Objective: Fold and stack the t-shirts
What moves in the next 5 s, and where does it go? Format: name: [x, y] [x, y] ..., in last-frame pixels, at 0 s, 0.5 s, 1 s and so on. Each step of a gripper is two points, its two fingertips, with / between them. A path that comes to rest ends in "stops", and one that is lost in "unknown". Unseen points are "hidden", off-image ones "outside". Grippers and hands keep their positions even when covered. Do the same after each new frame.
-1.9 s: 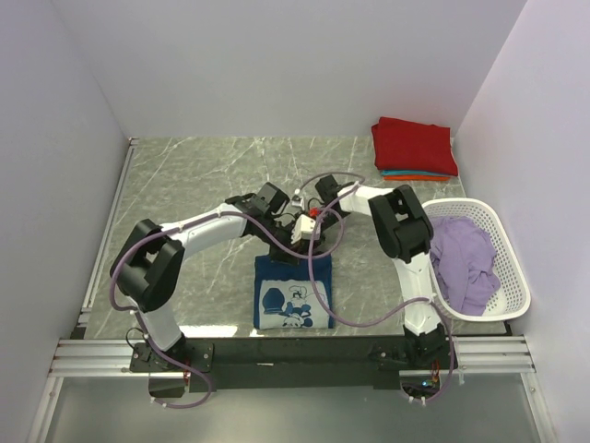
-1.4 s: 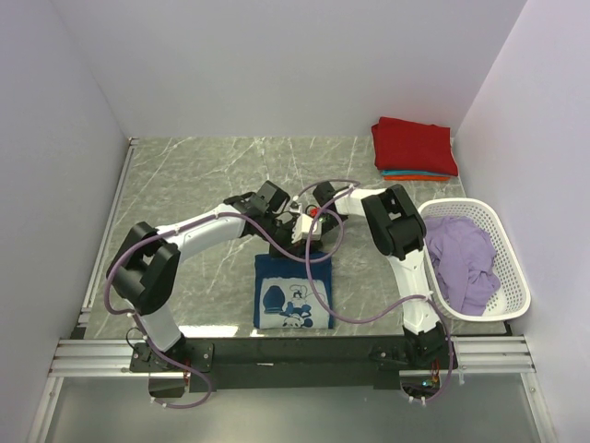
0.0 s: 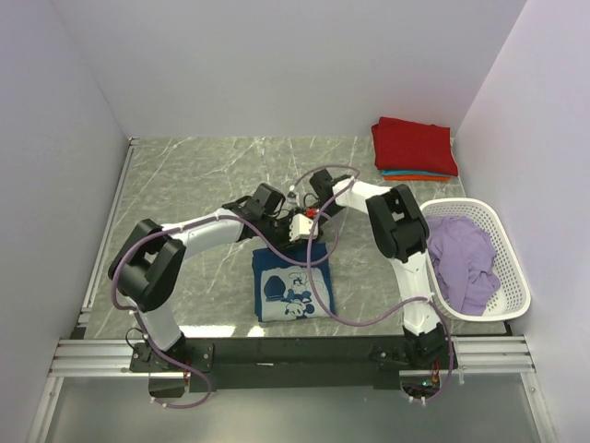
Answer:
blue Mickey Mouse t-shirt: [293, 282] [293, 282] [293, 282] [294, 281] [293, 274] [292, 266] [291, 258] stops
robot's left gripper: [295, 243]/[295, 250] [268, 219]/[272, 226] [279, 253]/[282, 252] [261, 222]/[265, 221] [282, 270]/[287, 269] [266, 231]/[271, 228] [282, 267]/[284, 266] [268, 259]/[270, 257] [278, 289]/[281, 288] [265, 277]/[268, 274] [272, 269]/[274, 271]
robot's right gripper: [290, 252]/[294, 252] [318, 197]/[325, 197] [294, 257]/[296, 258] [310, 215]/[317, 218] [296, 265]/[302, 268] [308, 222]/[314, 226] [290, 268]/[294, 270] [310, 258]/[312, 260] [291, 292]/[293, 293] [303, 291]/[305, 291] [314, 280]/[317, 280]

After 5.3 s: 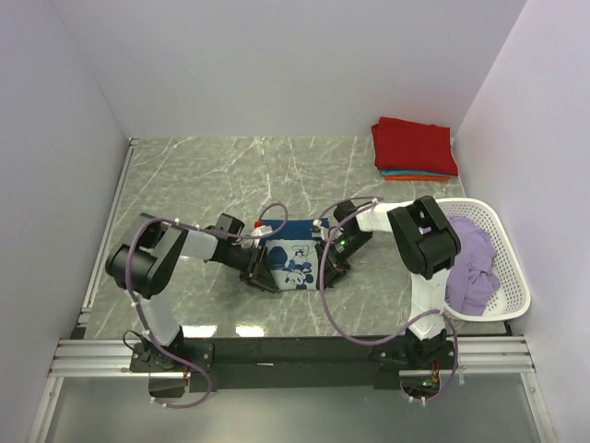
blue Mickey Mouse t-shirt: [293, 255] [295, 250] [296, 249] [296, 249] [296, 249] [296, 249] [296, 248] [297, 246] stops
robot's left gripper: [274, 290]/[278, 289] [267, 249]/[272, 252] [297, 248]/[302, 279] [319, 235]/[323, 269] [327, 264]/[324, 296] [325, 279]/[324, 292] [325, 280]/[325, 285] [325, 270]/[325, 270] [335, 260]/[335, 260] [338, 257]/[338, 257] [338, 256]/[338, 256]
robot's right gripper: [317, 288]/[319, 288] [332, 269]/[336, 269] [342, 227]/[362, 221] [355, 196]/[381, 186] [350, 209]/[374, 201] [346, 237]/[365, 240] [345, 236]/[362, 242] [341, 238]/[356, 247] [340, 237]/[352, 251] [331, 234]/[338, 247] [324, 233]/[330, 245]

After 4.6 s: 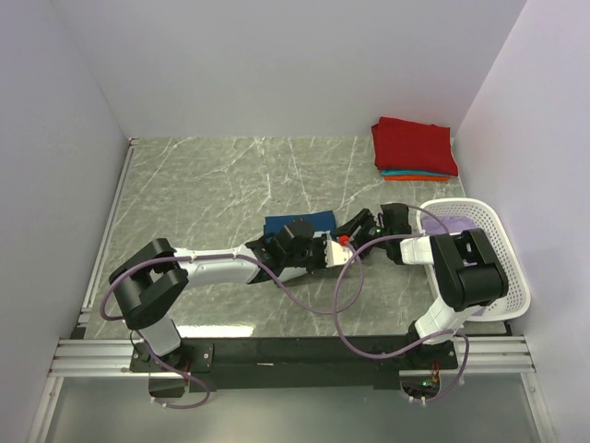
blue Mickey Mouse t-shirt: [301, 246] [301, 245] [301, 243] [329, 186] [344, 167] [359, 150] [373, 133] [383, 121] [401, 122] [406, 127] [416, 139]
robot's left gripper: [338, 256]/[338, 256] [338, 256]/[338, 256] [338, 252]/[339, 254] [292, 224]/[305, 249] [259, 244]/[277, 270] [254, 250]/[271, 275] stops
robot's right gripper: [331, 232]/[338, 245] [321, 233]/[326, 242] [321, 231]/[321, 231] [336, 166]/[336, 166] [354, 142]/[354, 142] [361, 125]/[361, 125] [373, 112]/[373, 112] [386, 101]/[386, 101] [408, 101]/[408, 101] [415, 109]/[415, 109] [420, 106]/[438, 103]

